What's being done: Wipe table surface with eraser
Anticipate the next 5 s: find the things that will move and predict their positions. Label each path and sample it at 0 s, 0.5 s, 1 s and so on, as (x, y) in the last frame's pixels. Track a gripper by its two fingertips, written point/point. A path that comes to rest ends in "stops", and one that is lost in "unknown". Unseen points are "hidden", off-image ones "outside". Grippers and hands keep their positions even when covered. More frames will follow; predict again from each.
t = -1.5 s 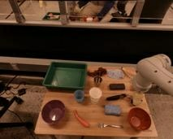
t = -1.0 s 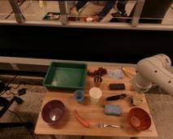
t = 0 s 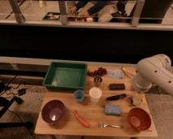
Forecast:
robot's right gripper: (135, 102)/(130, 82) (135, 102)/(130, 82) (134, 100)/(128, 81) (128, 96)/(121, 77) (127, 93)/(120, 76) (127, 90)/(121, 73) (125, 90)/(119, 73) (122, 90)/(115, 74) (118, 89)/(111, 74) (118, 89)/(113, 75) (120, 89)/(115, 76)

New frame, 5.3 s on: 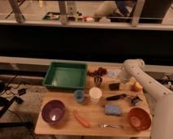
black eraser: (116, 86) (116, 85) (116, 84) (117, 85) (117, 85) (117, 85) (116, 85) (116, 86) (117, 86) (119, 87) (120, 85)
robot's right gripper: (119, 87)/(115, 78) (119, 88)/(115, 79) (118, 84)/(117, 82) (119, 83)/(118, 82) (119, 82)/(118, 81) (119, 81)/(119, 80) (116, 81)/(116, 80) (117, 82)/(117, 81) (118, 84)/(118, 83) (121, 84)/(120, 84) (123, 83)/(122, 82)

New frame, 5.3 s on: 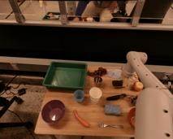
black eraser: (120, 83) (115, 82) (116, 86) (120, 90) (121, 89) (120, 87) (118, 86) (116, 87) (118, 88) (121, 88) (118, 84)
robot's right gripper: (121, 81)/(121, 80) (117, 80)/(116, 79) (118, 83)/(118, 83) (121, 87)/(121, 86) (123, 86)/(122, 86) (122, 85)/(122, 84) (119, 83)/(119, 82) (117, 84)/(117, 83) (119, 86)/(119, 85) (123, 86)/(123, 85) (120, 82)/(120, 81)

